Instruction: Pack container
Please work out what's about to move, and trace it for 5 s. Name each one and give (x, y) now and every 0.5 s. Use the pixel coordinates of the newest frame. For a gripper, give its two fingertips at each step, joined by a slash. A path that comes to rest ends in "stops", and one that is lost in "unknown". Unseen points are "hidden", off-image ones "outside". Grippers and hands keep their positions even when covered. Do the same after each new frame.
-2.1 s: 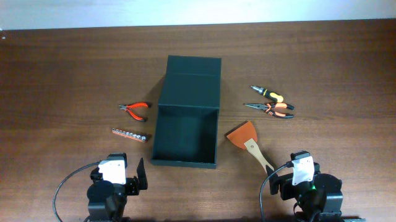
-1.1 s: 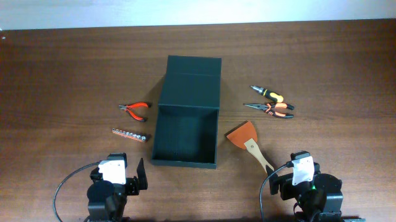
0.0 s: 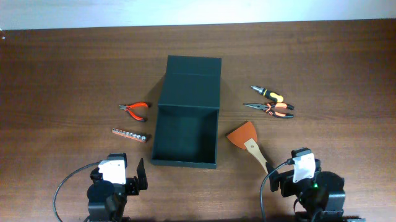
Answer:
orange scraper with wooden handle: (249, 144) (249, 144) (249, 144) (249, 144) (249, 144) (249, 144) (247, 145) (247, 144) (246, 137) (232, 128) (192, 130)
robot's right gripper: (268, 164)/(296, 156) (265, 163)/(296, 149) (254, 157)/(283, 146) (247, 147)/(275, 138) (245, 155)/(271, 146) (241, 156)/(264, 147) (248, 151)/(253, 149) (249, 154)/(254, 153) (249, 144)/(254, 142) (233, 135)/(239, 131) (190, 133)/(195, 129)

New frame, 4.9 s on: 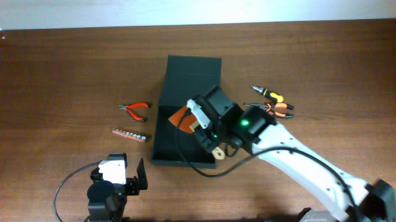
orange scraper with wooden handle: (194, 129) (185, 132) (187, 139) stops
robot's right gripper: (197, 136)/(201, 131) (188, 137)/(192, 133) (185, 145)/(198, 135) (195, 126)/(220, 105) (262, 99)/(289, 85) (263, 114)/(287, 104) (261, 122)/(284, 112) (262, 122)/(282, 113) (267, 128)/(277, 124) (263, 130)/(264, 130) (262, 131)/(262, 131)

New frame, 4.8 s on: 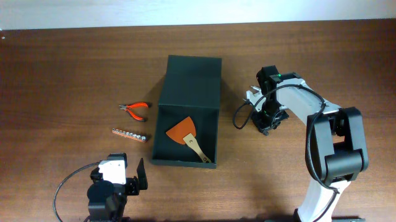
orange and black needle-nose pliers: (266, 112) (267, 110) (228, 117) (195, 124) (184, 133) (184, 137) stops
robot's right gripper: (261, 131)/(262, 130) (263, 128)/(263, 128) (252, 121)/(252, 121) (197, 148)/(197, 147) (192, 153)/(192, 153) (190, 158)/(195, 149) (188, 151)/(195, 140) (230, 85)/(255, 62) (264, 65)/(290, 48) (259, 90)/(280, 77) (261, 100)/(281, 89)

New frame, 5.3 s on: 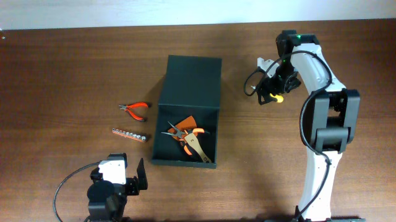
yellow and black screwdriver: (267, 94) (267, 94) (267, 94) (268, 96) (259, 85) (246, 69) (202, 97) (200, 115) (201, 132) (202, 141) (202, 141)
robot's right gripper: (261, 103)/(279, 93) (262, 103)/(278, 94) (266, 102)/(272, 99) (268, 103)/(272, 101) (268, 92)/(273, 91) (244, 76)/(248, 74) (199, 104)/(202, 99) (202, 133)/(205, 129) (201, 142)/(205, 137) (193, 147)/(207, 126) (228, 143)/(252, 109)

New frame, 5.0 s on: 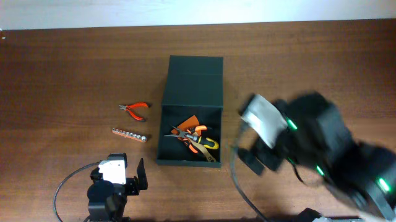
robot's left gripper: (109, 160)/(141, 160) (109, 160)/(141, 160) (109, 160)/(141, 160) (110, 161)/(141, 161) (98, 146)/(132, 139) (109, 141)/(130, 118) (119, 137)/(133, 111) (128, 148)/(138, 123) (131, 151)/(137, 134) (135, 148)/(137, 142) (136, 147)/(137, 143)
robot's right gripper: (234, 147)/(257, 113) (262, 185)/(289, 156) (263, 187)/(290, 159) stops

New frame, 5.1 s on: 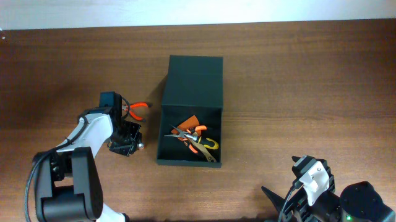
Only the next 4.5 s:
orange rail of chrome sockets: (127, 141) (126, 132) (137, 120) hidden hidden (195, 142) stops
robot's left gripper: (136, 147)/(137, 143) (132, 134)/(134, 130) (163, 120)/(165, 117) (202, 140)/(204, 137) (201, 148)/(203, 143) (201, 149)/(204, 141) (141, 126)/(153, 94) (105, 132)/(120, 105) (121, 132)/(133, 108) (128, 136)/(138, 116)

